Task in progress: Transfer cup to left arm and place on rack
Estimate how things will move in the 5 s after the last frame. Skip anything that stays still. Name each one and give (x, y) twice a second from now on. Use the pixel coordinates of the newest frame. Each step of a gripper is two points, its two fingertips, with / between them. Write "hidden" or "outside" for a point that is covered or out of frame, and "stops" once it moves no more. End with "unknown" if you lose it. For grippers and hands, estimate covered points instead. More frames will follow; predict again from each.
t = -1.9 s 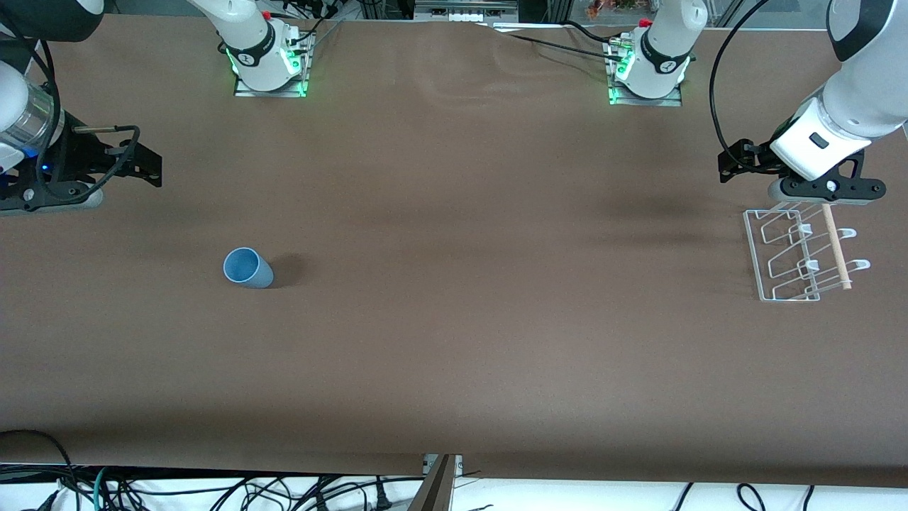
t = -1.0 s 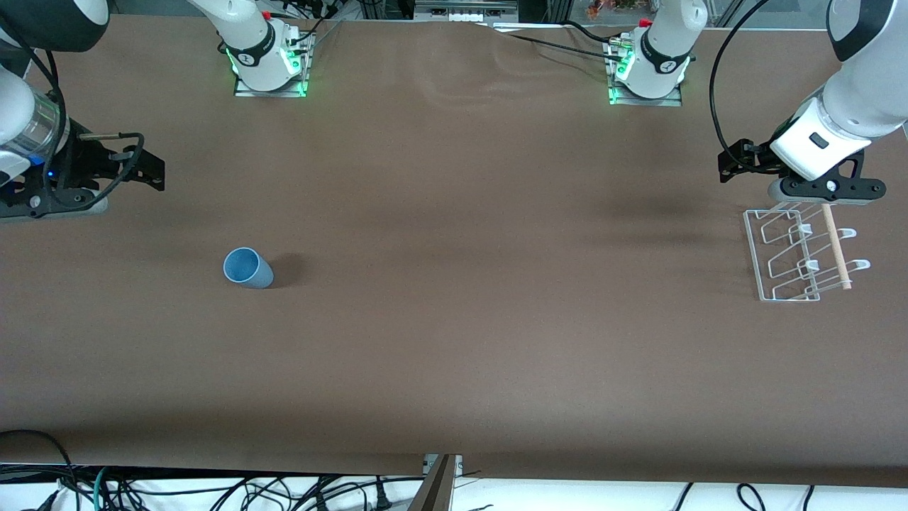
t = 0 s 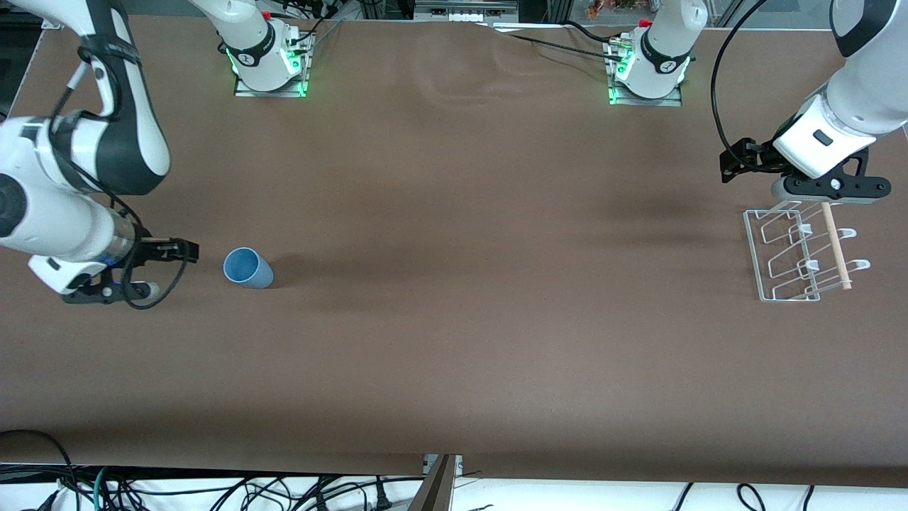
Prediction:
blue plastic cup: (248, 268) (248, 268) (248, 268) (248, 268) (249, 266) (269, 274) (319, 284) (402, 281) (476, 270) (518, 261) (533, 254)
robot's left gripper: (725, 177)/(779, 180) (726, 178)/(780, 181) (725, 176)/(779, 179) (725, 176)/(779, 179) (724, 176)/(779, 179) (721, 175)/(776, 179) (687, 165)/(739, 176) (661, 182)/(695, 215) (616, 217)/(629, 262) (579, 215)/(580, 265) (577, 234)/(579, 285)
robot's right gripper: (146, 260)/(193, 258) (181, 262)/(223, 260) (193, 260)/(233, 258) (206, 260)/(243, 259) (223, 260)/(232, 260) (234, 272)/(236, 272) (295, 284)/(297, 284) (380, 275)/(382, 275) (456, 266)/(457, 267) (505, 249)/(507, 250) (517, 241)/(518, 243)

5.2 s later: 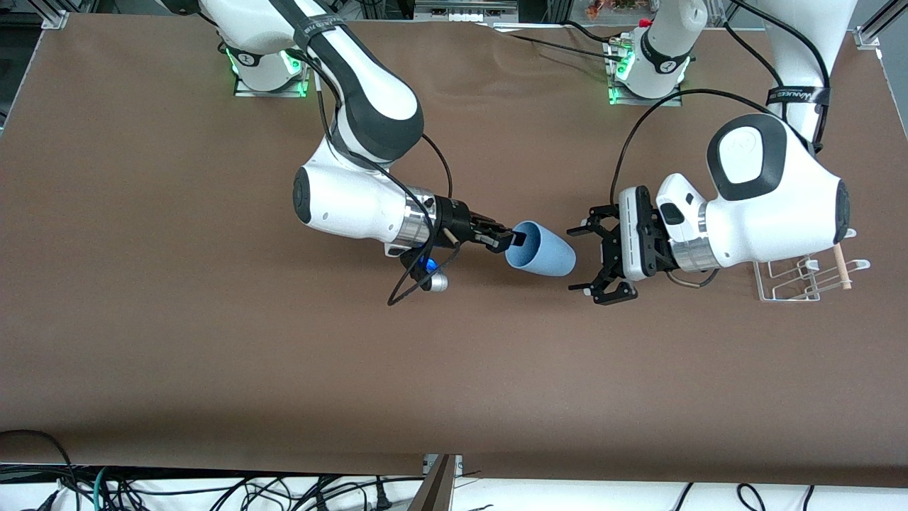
blue plastic cup: (541, 250) (541, 250) (541, 249) (554, 247) (602, 241) (655, 238) hidden (803, 206) (806, 208) (812, 211) (818, 215)
robot's left gripper: (569, 235)/(571, 286) (553, 233)/(553, 282) (543, 238)/(544, 276) (549, 234)/(549, 272) (609, 230)/(606, 266) (688, 224)/(683, 259) (773, 215)/(774, 252) (801, 196)/(815, 230) (815, 191)/(831, 222) (828, 201)/(841, 230) (826, 200)/(838, 228)
robot's right gripper: (520, 238)/(522, 239) (520, 238)/(522, 239) (519, 239)/(521, 240) (506, 238)/(521, 250) (419, 251)/(448, 271) (316, 272)/(356, 278) (188, 282)/(238, 278) (130, 243)/(185, 240) (99, 223)/(156, 221) (84, 206)/(142, 205) (84, 204)/(143, 203)

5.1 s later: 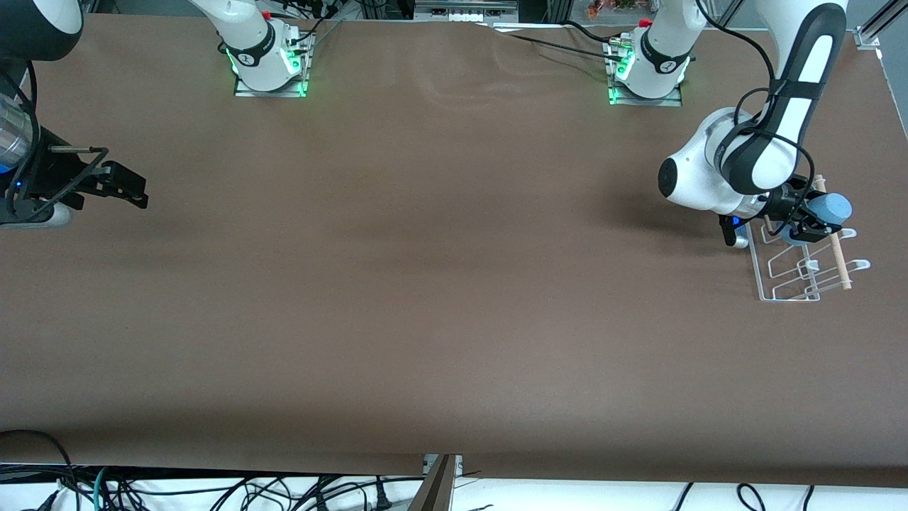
blue plastic cup: (819, 216) (819, 216) (819, 217) (819, 217) (818, 219) (812, 223) (808, 226) (803, 228) (793, 233) (784, 238) (783, 238)
robot's left gripper: (826, 199)/(838, 228) (828, 199)/(840, 227) (831, 200)/(842, 227) (829, 201)/(839, 229) (831, 202)/(840, 230) (821, 208)/(829, 235) (819, 210)/(828, 237) (816, 211)/(824, 237) (813, 208)/(824, 241) (824, 205)/(844, 237) (794, 190)/(837, 213)

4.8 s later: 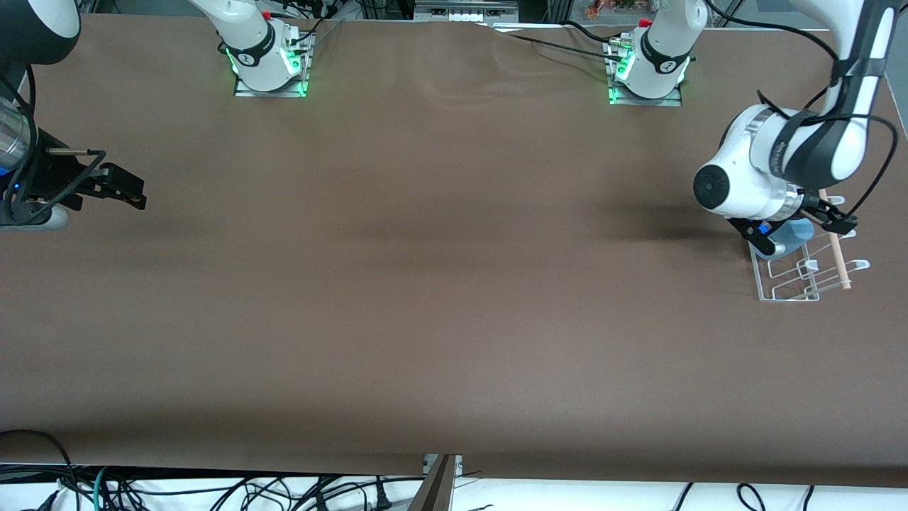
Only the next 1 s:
robot's left gripper: (814, 192)/(850, 219) (759, 192)/(809, 210) (733, 205)/(787, 217)

